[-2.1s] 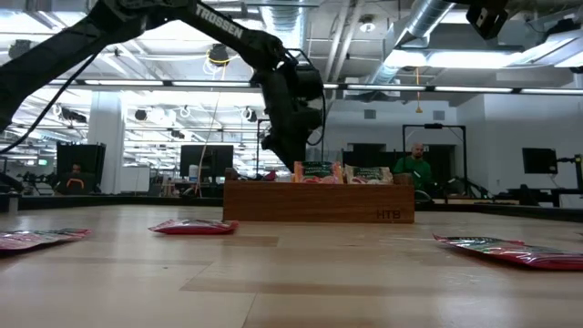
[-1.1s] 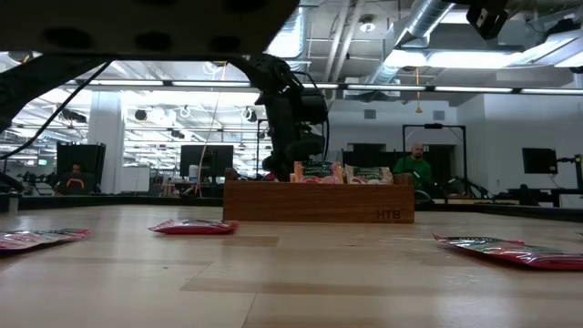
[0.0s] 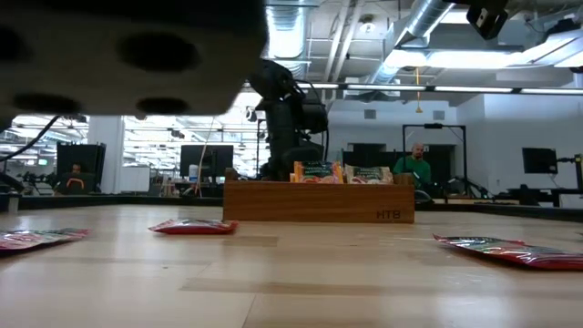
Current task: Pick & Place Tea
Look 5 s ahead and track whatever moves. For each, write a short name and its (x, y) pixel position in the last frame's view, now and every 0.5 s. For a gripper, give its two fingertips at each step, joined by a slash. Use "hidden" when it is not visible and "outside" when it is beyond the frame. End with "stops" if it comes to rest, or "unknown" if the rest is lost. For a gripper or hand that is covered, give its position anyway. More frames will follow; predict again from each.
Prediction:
orange-pink tea packet: hidden hidden hidden hidden (310, 142) (316, 126) (325, 99) (320, 149) (322, 166) stops
robot's left gripper: (288, 206)/(294, 205) (288, 206)/(292, 206) (292, 199)/(292, 199) (290, 189)/(290, 189) (297, 148)/(297, 148) (304, 86)/(304, 86) (314, 76)/(314, 76) (313, 121)/(313, 121) (315, 141)/(315, 141) (318, 146)/(318, 146) (323, 142)/(323, 142)

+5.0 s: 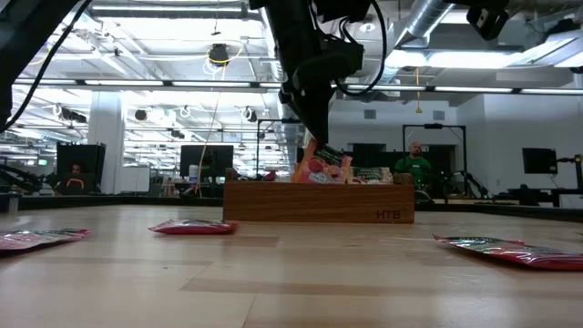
orange-pink tea packet: (322, 169) (320, 172) (319, 175) (318, 180) (318, 181) (318, 181) (317, 182) stops
robot's left gripper: (323, 142)/(323, 142) (328, 139)/(328, 139) (328, 147)/(328, 147) (329, 144)/(329, 144) (311, 152)/(311, 152) (320, 153)/(320, 153) (324, 152)/(324, 152) (316, 163)/(316, 163) (294, 104)/(294, 104) (270, 95)/(270, 95) (248, 100)/(248, 100)
robot's right gripper: outside outside outside outside outside outside outside outside outside (388, 30)/(388, 36) (342, 92)/(345, 96)

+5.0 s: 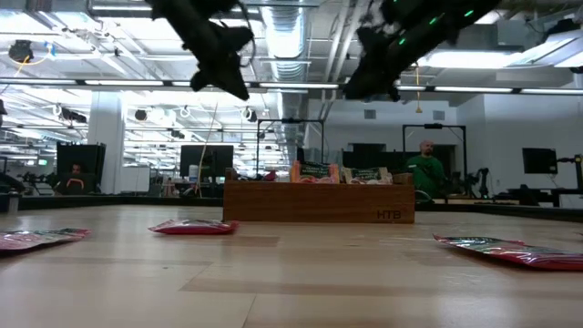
robot's left gripper: (248, 100)/(248, 100) (216, 88)/(216, 88) (195, 105)/(195, 105) stops
robot's right gripper: (342, 92)/(345, 96) (317, 141)/(323, 145) (305, 165)/(317, 172) (307, 171)/(320, 179) (302, 166)/(315, 175) (290, 176)/(301, 187) (294, 180)/(305, 189) (297, 183)/(301, 187) (297, 166)/(297, 166) (307, 179)/(307, 179) (315, 199)/(315, 199)

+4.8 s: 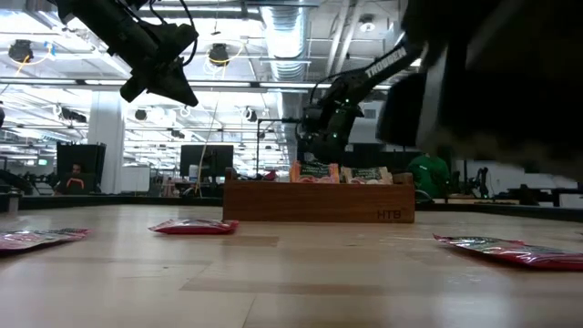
robot's right gripper: (314, 193)/(314, 193) (314, 204)/(314, 204) (328, 207)/(328, 207) (355, 205)/(355, 205) (354, 190)/(354, 190) (350, 191)/(357, 195) (356, 203)/(364, 206) (355, 209)/(363, 212) (361, 215)/(367, 216) (373, 215)/(378, 214) (381, 203)/(387, 203)

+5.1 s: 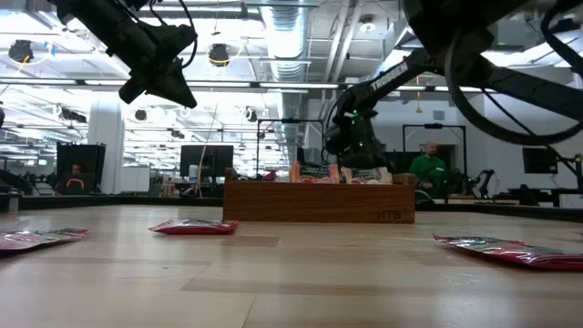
red tea packet: hidden hidden hidden hidden hidden (333, 109) (304, 49) (285, 27) (284, 27) (284, 29) (287, 32)
robot's left gripper: (196, 106)/(196, 106) (196, 106)/(196, 106) (196, 106)/(196, 106) (196, 106)/(196, 106) (201, 102)/(201, 102) (233, 77)/(233, 77) (259, 34)/(259, 34) (263, 11)/(263, 10) (270, 20)/outside (276, 26)/(279, 4) (285, 37)/(291, 17)
robot's right gripper: (379, 201)/(384, 201) (378, 212)/(385, 212) (380, 216)/(384, 216) (381, 213)/(382, 213) (373, 179)/(373, 179) (336, 110)/(336, 110) (308, 56)/(308, 56) (290, 32)/(290, 32) (291, 33)/(291, 33) (290, 37)/(290, 37) (298, 42)/(298, 42)

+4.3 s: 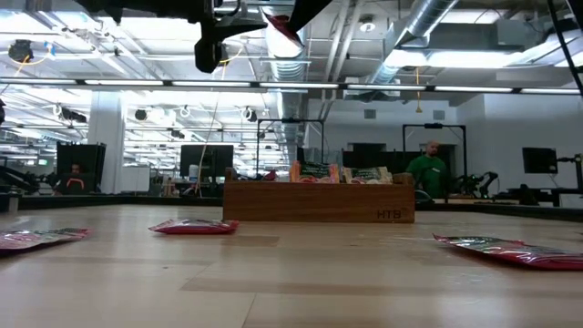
red tea packet: (283, 27) (286, 31) (288, 35) (291, 38) (276, 83) (268, 116) (269, 132) (270, 148) (264, 160) (262, 164) (264, 165)
robot's left gripper: (269, 23)/outside (286, 34)/(291, 13) (284, 38)/(288, 27) (284, 40)/(284, 40) (279, 67)/(279, 67) (259, 96)/(259, 96) (249, 111)/(249, 111) (259, 134)/(259, 134) (254, 148)/(254, 148) stops
robot's right gripper: (291, 35)/(291, 35) (295, 41)/(295, 41) (298, 42)/(298, 42) (298, 42)/(298, 42) (327, 58)/(325, 59) (347, 54)/(344, 56) outside (403, 14)/(401, 20) (430, 17)/(428, 24) (425, 25)/(423, 32) (417, 22)/(416, 29)

